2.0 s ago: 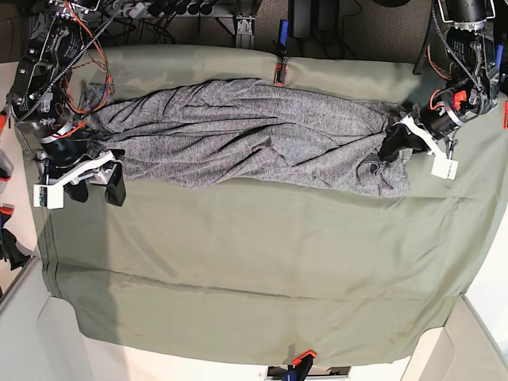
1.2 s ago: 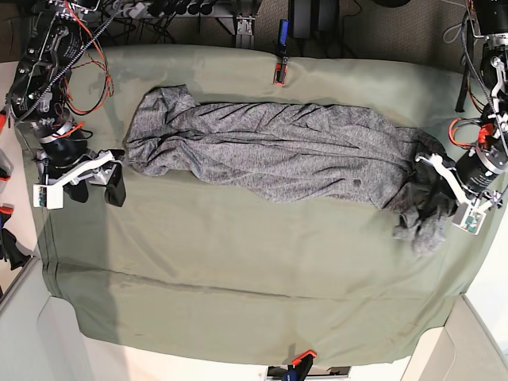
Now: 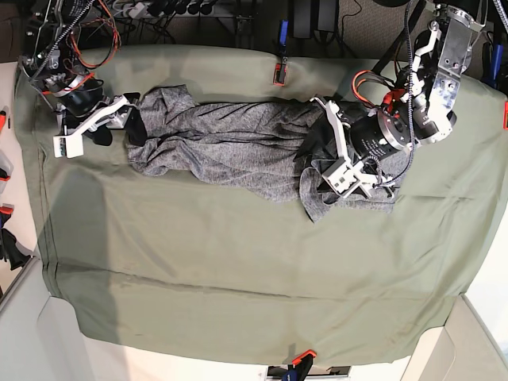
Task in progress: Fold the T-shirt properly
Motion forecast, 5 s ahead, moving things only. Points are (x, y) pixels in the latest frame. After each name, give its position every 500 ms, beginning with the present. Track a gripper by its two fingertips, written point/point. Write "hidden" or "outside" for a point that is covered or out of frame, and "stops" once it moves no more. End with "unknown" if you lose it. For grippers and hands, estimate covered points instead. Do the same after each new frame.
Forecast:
grey T-shirt: (270, 151) (270, 151) (275, 152) (248, 150) (231, 148) (253, 148) stops
robot's left gripper: (321, 188)/(297, 161) (341, 194)/(314, 168) (350, 196)/(322, 171) (359, 201)/(332, 176) (354, 172)/(330, 151) (354, 171)/(331, 150) (368, 184)/(344, 164) (388, 185)/(370, 173) (383, 181)/(370, 173) (383, 180)/(370, 171) (315, 144)/(311, 140)
robot's right gripper: (132, 155)/(104, 153) (169, 155)/(143, 153) (162, 160)/(161, 160) (69, 181)/(68, 180) (133, 197)/(132, 197) (286, 181)/(284, 182) (344, 155)/(319, 174) (281, 202)/(281, 202) (254, 170)/(254, 170) (316, 128)/(316, 128) (258, 195)/(258, 195)

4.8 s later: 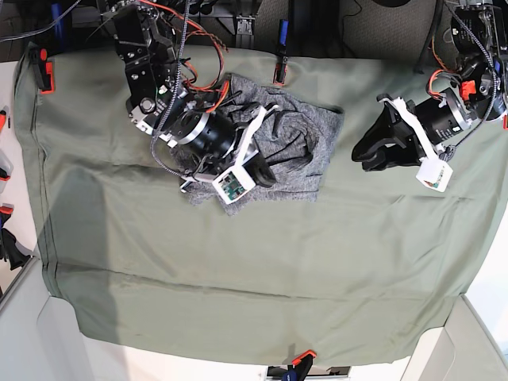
grey T-shirt: (253, 147) (253, 144) (252, 142) (252, 142) (252, 143) (250, 145) (245, 155) (246, 165) (257, 168) stops
robot's left gripper: (369, 166)/(357, 157) (261, 123)/(258, 118) (282, 101)/(280, 97) (281, 98)/(279, 95) (291, 99)/(289, 97) (317, 138)/(316, 136) (311, 175)/(309, 174) (259, 215)/(257, 214) (272, 233)/(270, 232) (283, 186)/(281, 184) (291, 216)/(289, 215)
robot's right gripper: (267, 194)/(267, 194) (258, 207)/(258, 207) (276, 253)/(276, 253) (239, 275)/(239, 275) (237, 243)/(237, 243) (234, 229)/(234, 229) (207, 226)/(207, 226) (218, 187)/(218, 187) (219, 187)/(219, 187) (204, 213)/(204, 213) (242, 235)/(242, 235)

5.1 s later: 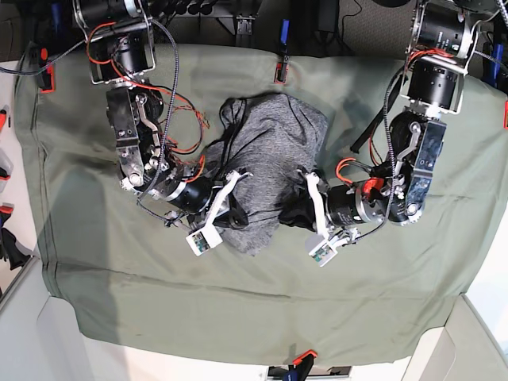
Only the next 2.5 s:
robot's left gripper: (283, 220)/(282, 218) (295, 232)/(294, 231) (333, 150)/(331, 148) (358, 37)/(357, 36) outside outside
robot's right gripper: (239, 234)/(239, 234) (226, 248)/(226, 248) (153, 203)/(153, 203) (109, 83)/(109, 83) outside outside

